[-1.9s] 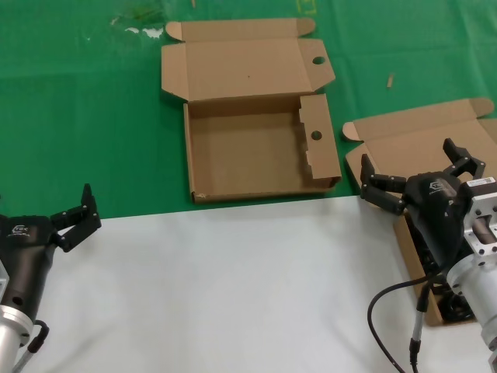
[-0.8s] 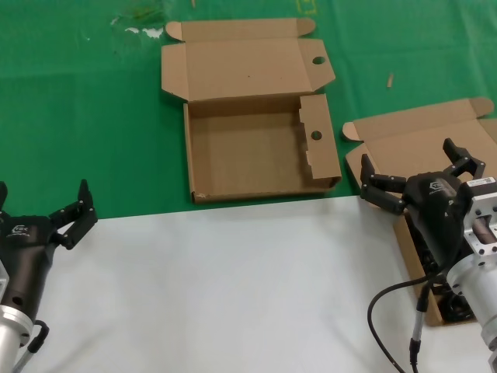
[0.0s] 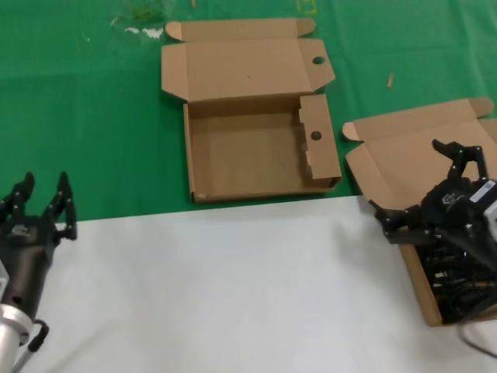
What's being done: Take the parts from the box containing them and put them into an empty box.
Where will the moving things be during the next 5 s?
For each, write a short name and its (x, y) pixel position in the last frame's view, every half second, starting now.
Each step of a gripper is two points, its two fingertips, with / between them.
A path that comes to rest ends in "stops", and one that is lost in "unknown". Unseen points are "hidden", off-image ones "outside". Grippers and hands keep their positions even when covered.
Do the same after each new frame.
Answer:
bundled black power cord: (469, 234) (469, 234) (469, 234) (470, 231) (470, 230) (469, 234) (455, 214) (378, 128) (269, 114) (261, 130) (259, 140)
robot's left gripper: (24, 176)/(63, 175) (38, 174)/(51, 173) stops
robot's right gripper: (372, 202)/(434, 146) (451, 266)/(463, 187) (490, 257)/(490, 185) (482, 253)/(484, 195) (464, 249)/(465, 219) (464, 250)/(464, 238) (458, 221)/(458, 211) (371, 133)/(371, 122) (261, 115)/(261, 105) (243, 141)/(243, 132) (246, 136)/(246, 124)

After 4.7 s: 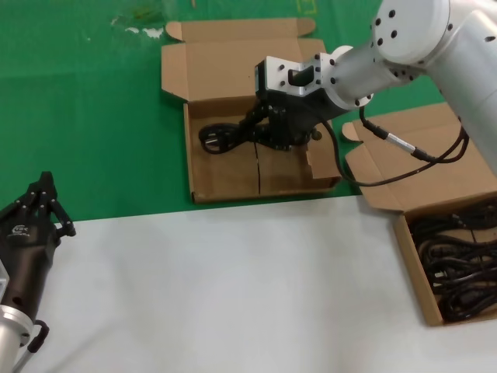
bundled black power cord: (259, 137) (259, 143) (259, 148) stops
robot's left gripper: (42, 173)/(47, 173) (42, 173)/(47, 173) (42, 173)/(47, 173) (41, 173)/(47, 173) (35, 174)/(54, 174) (22, 176)/(65, 176) (3, 183)/(79, 181) outside/(83, 184) stops
robot's right gripper: (246, 137)/(245, 129) (243, 135)/(243, 117) (246, 116)/(252, 77) (261, 123)/(283, 53) (249, 126)/(288, 50) (253, 123)/(308, 56) (278, 123)/(345, 72) (320, 135)/(395, 103) (365, 159)/(444, 144) stops

